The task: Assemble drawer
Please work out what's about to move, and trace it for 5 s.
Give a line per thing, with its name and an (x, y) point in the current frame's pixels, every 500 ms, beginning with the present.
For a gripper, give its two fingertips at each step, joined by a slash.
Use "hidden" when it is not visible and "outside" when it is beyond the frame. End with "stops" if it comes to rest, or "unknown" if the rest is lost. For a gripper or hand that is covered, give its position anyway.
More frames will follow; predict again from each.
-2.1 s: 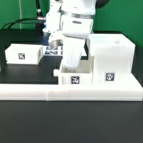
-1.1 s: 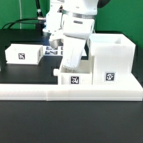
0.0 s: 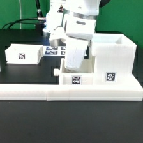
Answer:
white drawer with knob: (76, 72) (77, 73) (78, 72) (78, 73) (77, 73) (76, 72) (75, 72) (73, 72) (72, 73) stops
large white drawer housing: (112, 59) (113, 59) (111, 59) (112, 59) (111, 59) (111, 59) (110, 58) (108, 59) (107, 60) stops
robot gripper: (69, 72)/(69, 70) (69, 72)/(69, 71) (69, 73)/(69, 71) (69, 74)/(69, 72) (69, 74)/(69, 72) (69, 73)/(69, 71) (69, 72)/(70, 71) (68, 72)/(70, 69) (68, 71)/(72, 64) (68, 64)/(73, 57) (64, 61)/(70, 53)

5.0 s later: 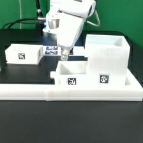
white drawer with knob: (72, 74) (72, 74) (72, 74) (72, 74) (72, 74) (72, 74) (72, 74) (72, 74) (72, 74) (69, 72) (66, 70)
large white drawer housing: (107, 60) (107, 60) (107, 60) (107, 60) (107, 60) (107, 60) (107, 60) (107, 60) (107, 60) (104, 60) (103, 60)
robot gripper: (64, 61)/(70, 53) (64, 57)/(68, 50) (61, 57)/(63, 50) (49, 57)/(54, 49) (55, 59)/(59, 51) (61, 60)/(64, 52) (66, 64)/(67, 56) (65, 74)/(66, 65) (66, 73)/(66, 67) (64, 71)/(65, 69) (62, 69)/(63, 67)

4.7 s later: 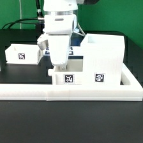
white drawer with knob: (69, 72) (64, 69) (65, 70) (67, 71) (70, 71) (70, 72) (72, 72) (76, 73) (79, 73) (78, 73) (80, 73)
large white drawer housing: (103, 59) (103, 60) (103, 60) (103, 60) (103, 59) (103, 59) (106, 59) (109, 59) (111, 59) stops
robot gripper: (63, 71)/(64, 69) (61, 67)/(62, 66) (63, 68)/(64, 66) (65, 70)/(66, 68) (66, 70)/(67, 69) (66, 71)/(67, 69) (68, 71)/(70, 69) (72, 71)/(73, 70) (73, 72)/(74, 70) stops

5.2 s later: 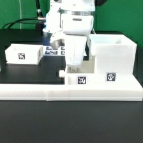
white drawer with knob: (81, 73) (79, 74) (79, 74) (79, 74) (79, 74) (80, 74) (82, 74) (82, 74) (83, 74) stops
robot gripper: (74, 72)/(74, 71) (72, 73)/(72, 66) (63, 63)/(64, 55) (54, 59)/(56, 51) (48, 67)/(50, 59) (50, 76)/(51, 67) (58, 80)/(59, 71) (62, 81)/(62, 73) (62, 82)/(63, 74) (63, 83)/(64, 74) (63, 83)/(63, 74)

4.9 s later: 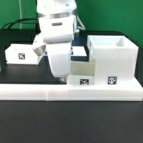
white drawer with knob: (84, 75) (83, 75) (83, 75) (84, 75) (87, 75) (90, 76) (101, 75) (104, 75) stops
robot gripper: (63, 83)/(63, 74) (63, 82)/(63, 74) (62, 80)/(62, 71) (63, 79)/(63, 71) (67, 80)/(67, 71) (69, 80)/(69, 71) (85, 84)/(82, 75) (88, 85)/(85, 76) (72, 74)/(70, 65) (61, 56)/(60, 48) (56, 53)/(61, 43)

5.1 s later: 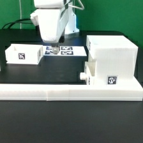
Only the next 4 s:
robot gripper: (56, 54)/(61, 42) (37, 46)/(54, 40) (29, 43)/(53, 40) (27, 45)/(51, 43) (27, 48)/(49, 48) (29, 54)/(49, 55) (32, 56)/(49, 56) (39, 56)/(44, 56) (41, 56)/(43, 56)

